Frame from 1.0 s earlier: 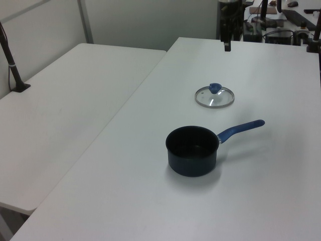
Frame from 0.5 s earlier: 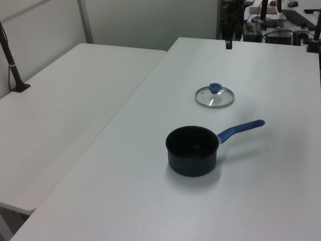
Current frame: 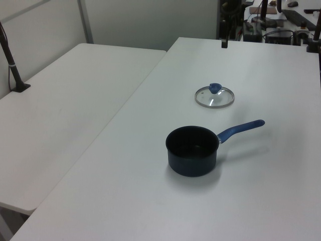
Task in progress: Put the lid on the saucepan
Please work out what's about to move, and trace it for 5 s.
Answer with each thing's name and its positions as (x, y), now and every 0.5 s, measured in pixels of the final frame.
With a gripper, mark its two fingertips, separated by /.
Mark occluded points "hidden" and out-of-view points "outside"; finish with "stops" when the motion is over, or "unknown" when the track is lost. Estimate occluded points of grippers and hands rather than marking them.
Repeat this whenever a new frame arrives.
glass lid with blue knob: (215, 96) (215, 96) (215, 96) (215, 96) (215, 96) (215, 94) (217, 79) (214, 74) (202, 98) (204, 124) (198, 133)
gripper: (232, 40)/(225, 48) (225, 59)/(217, 68) (219, 74)/(210, 83) (218, 84)/(210, 94) (217, 87)/(210, 95) (217, 88)/(211, 94) (219, 71)/(213, 77) (218, 64)/(211, 70) (205, 86)/(197, 94) (206, 112)/(198, 122) (201, 122)/(192, 132)

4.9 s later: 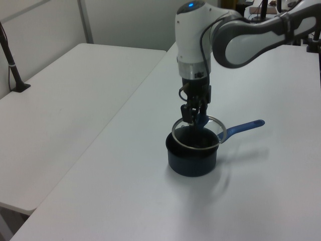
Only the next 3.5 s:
glass lid with blue knob: (199, 132) (195, 137) (194, 139) stops
gripper: (203, 119)/(194, 130) (199, 125)/(190, 135) (198, 128)/(188, 138) (196, 129)/(186, 139) (198, 125)/(183, 139) (202, 113)/(187, 128) (217, 80)/(205, 94) (228, 45)/(219, 54)

